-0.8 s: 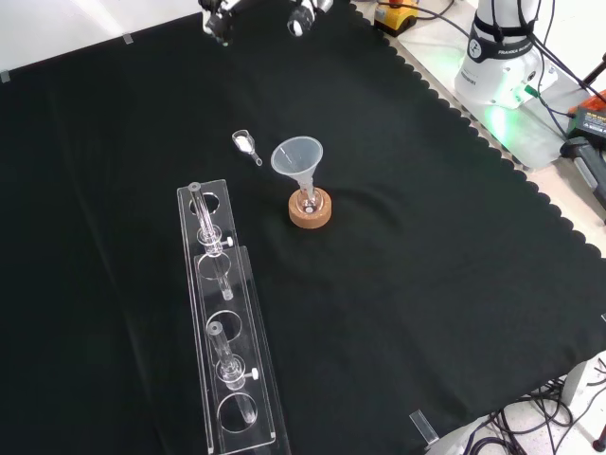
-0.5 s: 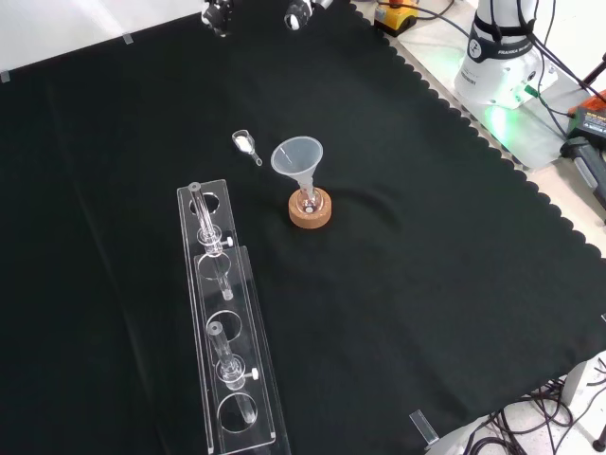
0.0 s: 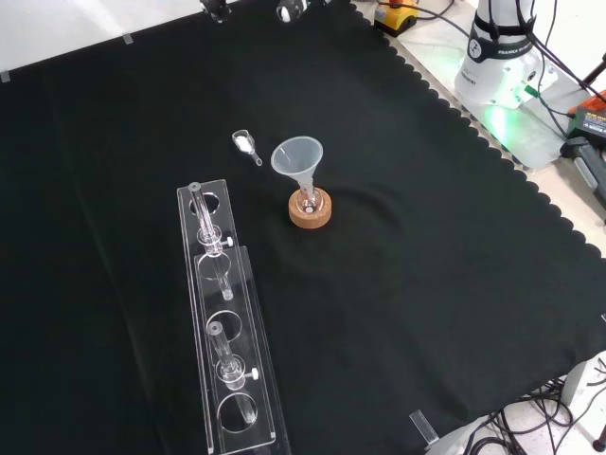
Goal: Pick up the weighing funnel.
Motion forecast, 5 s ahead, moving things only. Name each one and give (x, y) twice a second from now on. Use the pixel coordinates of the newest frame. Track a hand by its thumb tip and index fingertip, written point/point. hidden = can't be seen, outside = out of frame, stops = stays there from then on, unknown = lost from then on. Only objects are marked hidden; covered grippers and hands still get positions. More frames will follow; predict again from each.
white five-fingered robot hand: (283, 18)/(220, 20) (268, 31)/(210, 19) (263, 49)/(204, 34) (259, 65)/(197, 50) (252, 88)/(191, 82) (257, 102)/(197, 99) (262, 114)/(203, 115) (270, 120)/(212, 126) (275, 130)/(219, 137) (274, 137)/(218, 144) (273, 141)/(218, 147)

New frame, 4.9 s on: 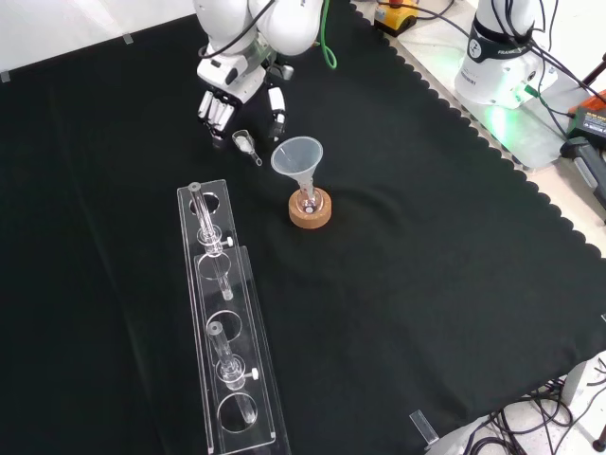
small glass weighing funnel with white powder: (245, 145) (245, 145) (245, 145) (245, 145) (245, 145) (245, 145) (245, 145) (244, 144) (239, 134) (234, 124) (226, 112)
white five-fingered robot hand: (274, 140)/(219, 147) (271, 142)/(217, 148) (268, 143)/(215, 150) (264, 144)/(217, 149) (260, 142)/(223, 143) (260, 148)/(225, 146) (259, 150)/(229, 145) (256, 151)/(233, 141) (252, 142)/(229, 130) (247, 134)/(225, 120) (239, 122)/(217, 106)

